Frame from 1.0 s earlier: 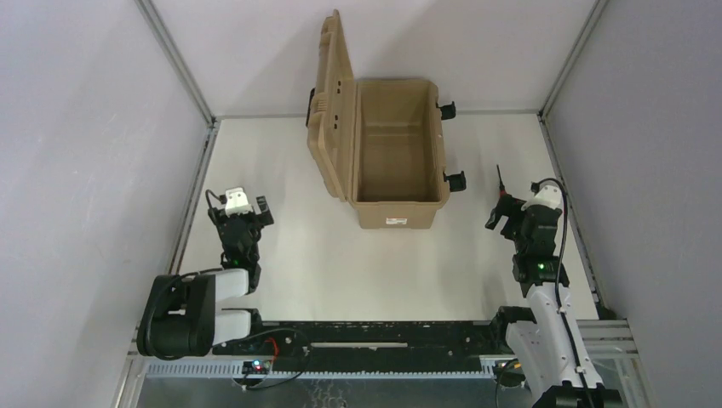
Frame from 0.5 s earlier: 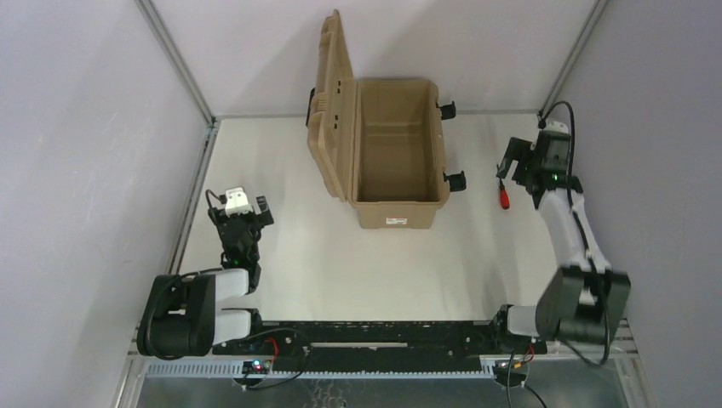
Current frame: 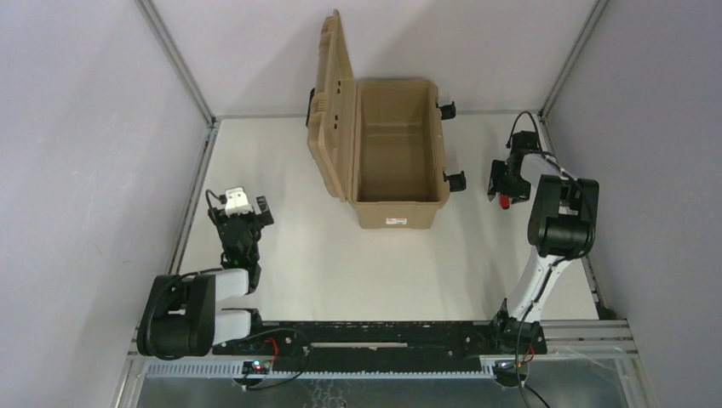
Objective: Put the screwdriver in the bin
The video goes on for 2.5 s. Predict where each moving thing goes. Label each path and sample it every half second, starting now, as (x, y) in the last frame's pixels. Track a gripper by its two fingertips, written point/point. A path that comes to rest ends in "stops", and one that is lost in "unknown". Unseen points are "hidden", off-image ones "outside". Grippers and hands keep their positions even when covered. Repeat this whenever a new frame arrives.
red-handled screwdriver: (502, 189) (485, 141) (441, 104) (391, 142) (390, 172) (384, 174)
right gripper: (491, 198)/(513, 202) (477, 154)/(493, 156) (436, 119)/(446, 120) (386, 154)/(397, 155) (385, 170)/(400, 171) (384, 140)/(406, 142)

